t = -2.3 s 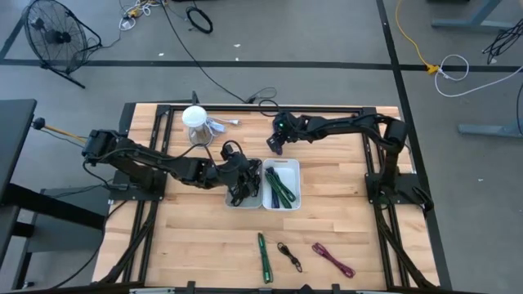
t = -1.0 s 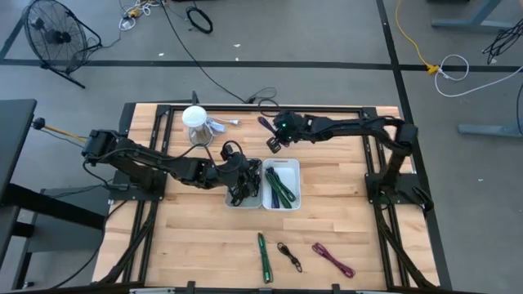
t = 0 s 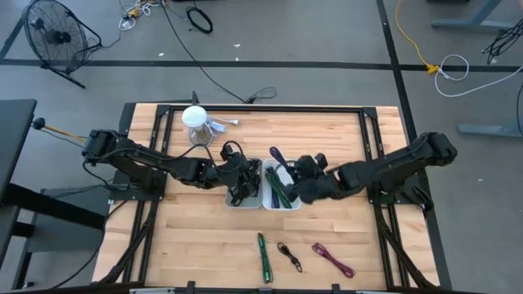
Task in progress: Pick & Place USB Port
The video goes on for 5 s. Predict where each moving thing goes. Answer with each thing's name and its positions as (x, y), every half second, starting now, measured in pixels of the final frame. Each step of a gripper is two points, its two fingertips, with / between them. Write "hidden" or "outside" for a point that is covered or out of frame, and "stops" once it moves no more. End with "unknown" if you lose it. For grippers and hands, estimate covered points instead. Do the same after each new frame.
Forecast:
purple coiled cable: (284, 166) (284, 179) (286, 181) (285, 183) (283, 186) stops
robot's left gripper: (255, 164)/(258, 168) (255, 165)/(258, 169) (255, 165)/(258, 169) (255, 165)/(258, 169) (255, 165)/(258, 169) (258, 176)/(260, 181) (252, 223)/(251, 229) (260, 236)/(258, 241) (264, 245)/(261, 249) (266, 247)/(262, 250) (265, 249)/(261, 252)
robot's right gripper: (288, 168)/(288, 168) (288, 182)/(288, 181) (287, 185)/(287, 185) (287, 185)/(287, 185) (286, 184)/(288, 182) (284, 183)/(287, 181) (284, 172)/(286, 169) (286, 160)/(288, 157) stops

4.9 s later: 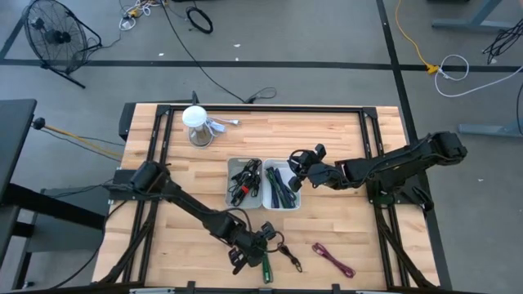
green coiled cable: (265, 258) (268, 260) (273, 255) (275, 252) (271, 239) (266, 204) (260, 168) (267, 155) (275, 157) (278, 161) (280, 167)
robot's left gripper: (266, 249)/(262, 252) (266, 250)/(262, 253) (267, 246)/(266, 247) (263, 248)/(263, 248) (263, 239)/(263, 240) (252, 184)/(252, 185) (251, 157)/(251, 158) (269, 158)/(269, 159) (273, 161)/(273, 162) stops
robot's right gripper: (288, 161)/(290, 158) (288, 161)/(290, 158) (288, 161)/(290, 158) (288, 161)/(291, 158) (289, 157)/(292, 154) (284, 156)/(287, 153) (276, 162)/(277, 157) (275, 164)/(277, 155) (276, 160)/(279, 146) (277, 152)/(278, 151) (281, 151)/(281, 151)

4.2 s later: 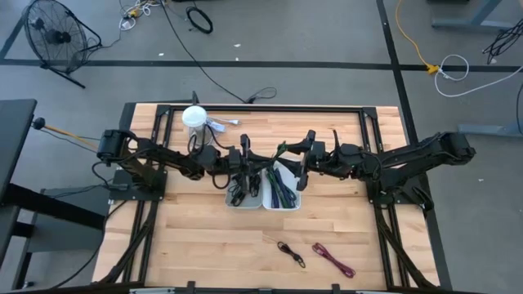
green coiled cable: (276, 158) (279, 164) (281, 170) (283, 176) (285, 184) stops
robot's right gripper: (276, 158)/(279, 147) (278, 152)/(278, 151) (287, 151)/(287, 151) (280, 176)/(280, 176) (284, 181)/(284, 181) (291, 179)/(292, 178) (285, 183)/(288, 178) (293, 221)/(292, 215) (322, 261)/(321, 257) (334, 261)/(336, 256) (334, 263)/(336, 258)

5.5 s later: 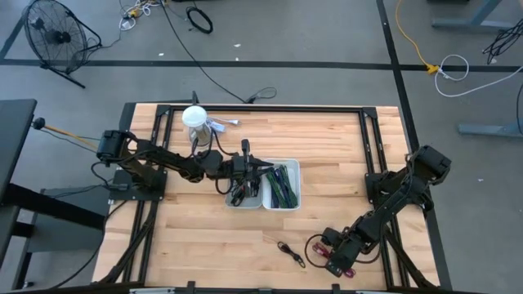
maroon coiled cable: (333, 260) (333, 257) (318, 227) (304, 207) (292, 192) (282, 180) (280, 183) (279, 185) stops
robot's left gripper: (274, 165)/(274, 168) (274, 166)/(274, 169) (274, 166)/(274, 169) (274, 166)/(274, 169) (274, 166)/(274, 169) (274, 166)/(274, 169) (274, 166)/(274, 169) (274, 166)/(274, 169) (274, 166)/(274, 169) (274, 167)/(274, 170) (274, 177)/(274, 179)
robot's right gripper: (332, 262)/(335, 256) (335, 258)/(335, 258) (318, 230)/(319, 230) (297, 190)/(297, 190) (287, 173)/(287, 173) (282, 181)/(282, 181) (279, 185)/(280, 184) (278, 181)/(280, 177) (289, 226)/(289, 222) (304, 253)/(303, 249) (302, 262)/(303, 258)

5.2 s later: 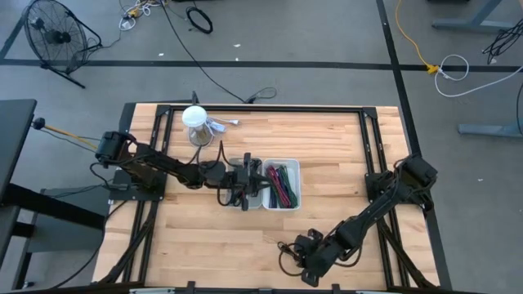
black coiled cable: (291, 254) (291, 253) (291, 253) (292, 241) (295, 222) (297, 204) (284, 186) (285, 167) (281, 163) stops
robot's left gripper: (274, 181)/(273, 184) (272, 192)/(272, 195) (272, 193)/(272, 196) (272, 193)/(272, 196) (272, 193)/(272, 196) (273, 190)/(272, 193) (270, 175)/(270, 179) (282, 168)/(282, 177) (282, 159)/(283, 170) (282, 160)/(282, 168) (282, 163)/(282, 164)
robot's right gripper: (298, 265)/(299, 261) (292, 256)/(294, 251) (292, 254)/(293, 249) (292, 254)/(292, 253) (292, 247)/(292, 247) (297, 206)/(297, 206) (285, 190)/(285, 190) (283, 169)/(283, 169) (286, 165)/(286, 165) (280, 165)/(280, 165) (281, 167)/(282, 163)

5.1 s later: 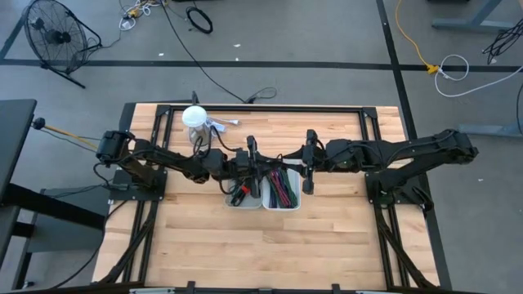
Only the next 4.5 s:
black coiled cable: (277, 164) (261, 162) (248, 176) (244, 180) stops
robot's left gripper: (282, 162)/(282, 163) (268, 153)/(268, 153) (245, 167)/(246, 167) (241, 176)/(242, 176) (240, 174)/(244, 177) (246, 155)/(249, 160) (229, 140)/(231, 144) (219, 160)/(220, 164) (217, 170)/(218, 174) (217, 169)/(218, 173)
robot's right gripper: (282, 166)/(282, 160) (294, 154)/(297, 147) (299, 149)/(301, 143) (299, 149)/(301, 143) (299, 149)/(301, 143) (296, 148)/(298, 142) (303, 156)/(305, 150) (321, 165)/(321, 158) (319, 174)/(319, 168) (319, 176)/(319, 170)

